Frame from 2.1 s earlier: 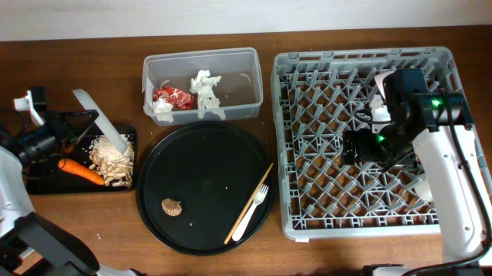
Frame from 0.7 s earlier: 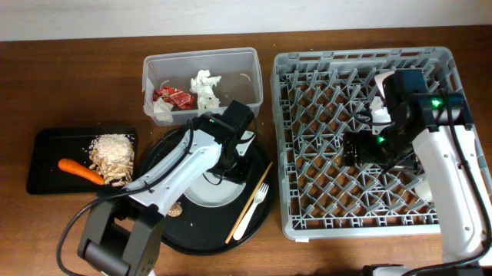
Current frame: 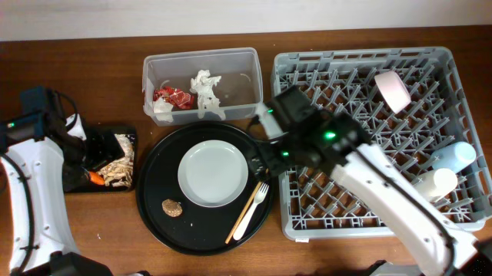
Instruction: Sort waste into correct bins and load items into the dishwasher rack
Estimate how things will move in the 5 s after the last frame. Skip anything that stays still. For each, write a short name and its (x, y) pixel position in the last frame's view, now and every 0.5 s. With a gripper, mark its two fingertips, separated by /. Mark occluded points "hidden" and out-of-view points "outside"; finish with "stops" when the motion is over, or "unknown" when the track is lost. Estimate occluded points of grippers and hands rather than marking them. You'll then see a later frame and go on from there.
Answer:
grey plate: (213, 174) (213, 174) (265, 122) hidden hidden hidden hidden (334, 105) stops
brown food lump: (171, 207) (171, 207) (177, 216) (179, 219) (179, 219) (179, 219) (179, 220) (180, 220) (177, 206) (119, 176) hidden
wooden chopstick: (249, 203) (249, 203) (250, 193) (251, 189) stops
white plastic fork: (251, 212) (251, 212) (254, 201) (255, 197) stops
robot's left gripper: (93, 177)/(127, 155) (93, 177)/(126, 155) (93, 177)/(126, 154) (93, 177)/(126, 154) (93, 177)/(126, 154) (93, 177)/(126, 154) (132, 174)/(169, 162) (170, 228)/(202, 207) (178, 222)/(185, 217) (82, 160)/(87, 152) (68, 173)/(89, 141)
robot's right gripper: (253, 164)/(287, 145) (225, 175)/(249, 163) (257, 147)/(257, 146) (402, 80)/(403, 80) (382, 89)/(382, 89) (322, 111)/(342, 110) (302, 131)/(338, 127) (350, 127)/(390, 131) stops

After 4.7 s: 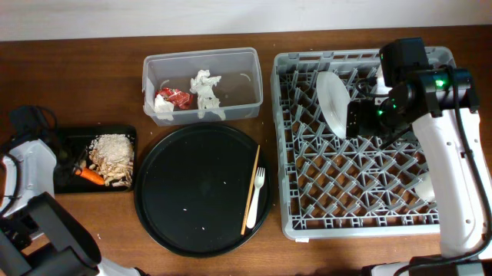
wooden chopstick: (251, 189) (251, 189) (251, 189) (247, 189) (230, 189) (223, 189) (222, 189) (233, 183) (281, 156) (299, 152) (297, 161)
white plastic fork: (255, 197) (255, 197) (255, 197) (255, 197) (256, 198) (258, 197) (259, 196) (264, 181) stops
robot's left gripper: (75, 171)/(82, 160) (104, 180)/(138, 156) (100, 199)/(141, 182) (100, 198)/(141, 181) (100, 198)/(141, 181) (100, 198)/(141, 181) (92, 200)/(128, 176) stops
robot's right gripper: (350, 130)/(390, 133) (338, 132)/(381, 134) (226, 179)/(267, 174) (224, 194)/(259, 192) (225, 197)/(247, 195) (228, 199)/(246, 197) (205, 197)/(222, 195) (228, 195)/(231, 194) (257, 154)/(258, 154) (300, 169)/(304, 168) (260, 170)/(276, 166)

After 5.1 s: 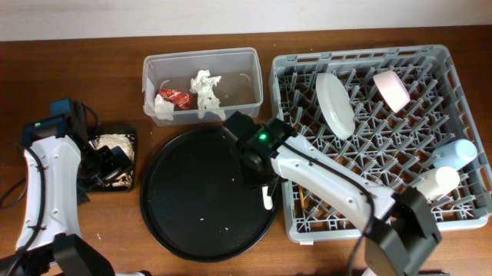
white plastic fork: (264, 180) (262, 180) (260, 181) (265, 182) (280, 185) (295, 187) stops
robot's left gripper: (93, 200)/(128, 175) (93, 200)/(128, 175) (93, 200)/(129, 176) (93, 199)/(128, 175) (93, 199)/(128, 175) (93, 200)/(128, 175) (149, 174)/(188, 173) (113, 203)/(159, 198) stops
robot's right gripper: (258, 180)/(274, 176) (252, 180)/(269, 176) (257, 183)/(263, 182) (260, 187)/(262, 186) (298, 165)/(301, 165) (293, 168)/(305, 166) (337, 143)/(374, 149) (355, 174)/(398, 175) (356, 174)/(398, 175) (346, 167)/(388, 159) (350, 166)/(390, 166)

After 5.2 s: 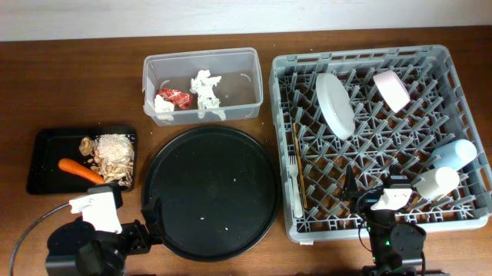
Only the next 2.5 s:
robot's left gripper: (114, 206)/(159, 199) (114, 206)/(159, 199) (119, 193)/(159, 185) (124, 175)/(166, 175) stops

